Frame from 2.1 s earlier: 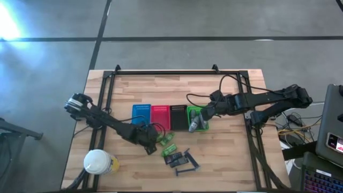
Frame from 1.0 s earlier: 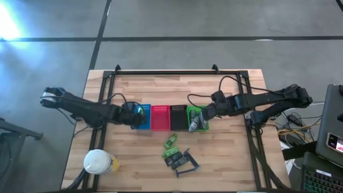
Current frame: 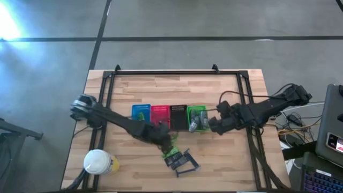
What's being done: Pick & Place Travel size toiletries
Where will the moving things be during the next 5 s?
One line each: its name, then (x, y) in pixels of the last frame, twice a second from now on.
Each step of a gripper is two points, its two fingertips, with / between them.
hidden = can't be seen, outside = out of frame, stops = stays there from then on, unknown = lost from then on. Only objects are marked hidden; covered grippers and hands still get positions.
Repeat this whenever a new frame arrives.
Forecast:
small green bottle: (170, 141) hidden (170, 141) (170, 142) (170, 142) hidden hidden hidden (145, 117) stops
robot's left gripper: (166, 136)/(172, 143) (171, 140)/(179, 147) (170, 139)/(177, 144) (171, 137)/(179, 142) (171, 141)/(176, 144) (163, 137)/(166, 139) (146, 116)/(150, 116) (142, 115)/(149, 115) (157, 122)/(164, 125) (171, 158)/(175, 167) (171, 153)/(175, 162)
robot's right gripper: (212, 119)/(223, 112) (214, 125)/(223, 116) (214, 124)/(224, 115) (215, 125)/(224, 115) (215, 125)/(224, 115) (216, 124)/(225, 114) (216, 122)/(226, 113) (216, 122)/(226, 114) (216, 122)/(226, 114) (216, 122)/(226, 114) (217, 124)/(226, 115)

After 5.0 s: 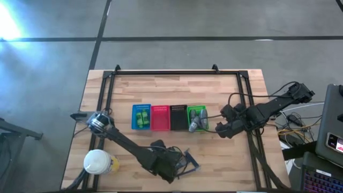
small green bottle: hidden hidden (171, 153) (165, 144) (148, 123) (141, 115) stops
robot's left gripper: (171, 153)/(175, 162) (170, 153)/(175, 161) (167, 151)/(172, 159) (167, 151)/(171, 155) (146, 123)/(151, 124) (140, 118)/(145, 117) (139, 119)/(145, 118) (159, 127)/(165, 131) (179, 151)/(186, 158) stops
robot's right gripper: (217, 124)/(226, 115) (217, 122)/(226, 112) (217, 122)/(226, 112) (217, 122)/(226, 112) (217, 122)/(226, 112) (217, 122)/(227, 114) (217, 122)/(227, 114) (217, 122)/(227, 114) (220, 125)/(229, 117) (222, 130)/(231, 120) (223, 129)/(232, 120)

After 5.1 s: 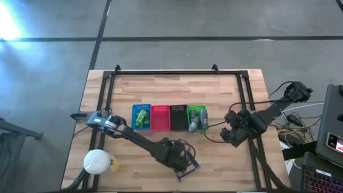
robot's left gripper: (177, 149)/(184, 157) (176, 152)/(181, 158) (176, 146)/(179, 149) (166, 109)/(170, 110) (161, 112)/(166, 112) (163, 108)/(170, 110) (171, 104)/(177, 108) (181, 133)/(185, 139) (184, 155)/(188, 162) (179, 163)/(185, 171) (177, 162)/(183, 171)
robot's right gripper: (223, 129)/(231, 120) (222, 129)/(231, 119) (222, 128)/(231, 119) (222, 127)/(231, 118) (221, 126)/(231, 118) (221, 127)/(231, 119) (221, 128)/(230, 118) (221, 135)/(227, 124) (224, 139)/(230, 128) stops

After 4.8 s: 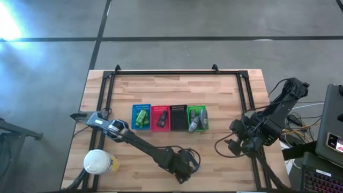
dark grey toiletry tube: hidden hidden hidden (173, 138) hidden hidden hidden (156, 120) stops
robot's left gripper: (178, 163)/(184, 172) (177, 162)/(182, 170) (178, 162)/(180, 166) (169, 145)/(173, 147) (162, 120)/(166, 121) (156, 122)/(161, 121) (156, 119)/(163, 118) (173, 137)/(177, 142) (160, 155)/(162, 163) (159, 159)/(159, 168) (158, 161)/(158, 170)
robot's right gripper: (225, 141)/(231, 130) (225, 141)/(231, 129) (226, 140)/(232, 129) (226, 139)/(232, 128) (225, 138)/(232, 127) (225, 138)/(232, 127) (225, 138)/(232, 127) (222, 148)/(226, 136) (208, 175)/(207, 161) (200, 180)/(196, 165) (192, 183)/(187, 169)

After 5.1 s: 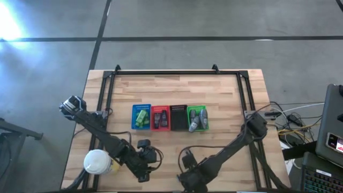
dark blue disposable razor: (186, 174) hidden hidden (182, 160) hidden hidden hidden (180, 119) stops
robot's left gripper: (158, 161)/(158, 170) (158, 161)/(158, 170) (155, 162)/(155, 171) (143, 140)/(144, 149) (142, 131)/(143, 140) (143, 131)/(144, 140) (143, 132)/(145, 140) (143, 134)/(144, 143) stops
robot's right gripper: (191, 184)/(186, 169) (189, 176)/(185, 167) (189, 175)/(188, 171) (182, 158)/(182, 157) (181, 123)/(182, 122) (180, 120)/(181, 120) (175, 119)/(180, 117) (185, 144)/(192, 138) (192, 156)/(198, 151) (190, 156)/(195, 151) (193, 153)/(198, 148)

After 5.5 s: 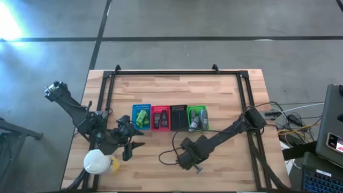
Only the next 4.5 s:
robot's right gripper: (190, 155)/(195, 149) (193, 156)/(195, 152) (193, 152)/(194, 151) (177, 122)/(178, 122) (177, 118)/(180, 117) (183, 139)/(188, 133) (193, 167)/(198, 159) (192, 167)/(196, 160) (193, 162)/(194, 161) (176, 131)/(177, 131)

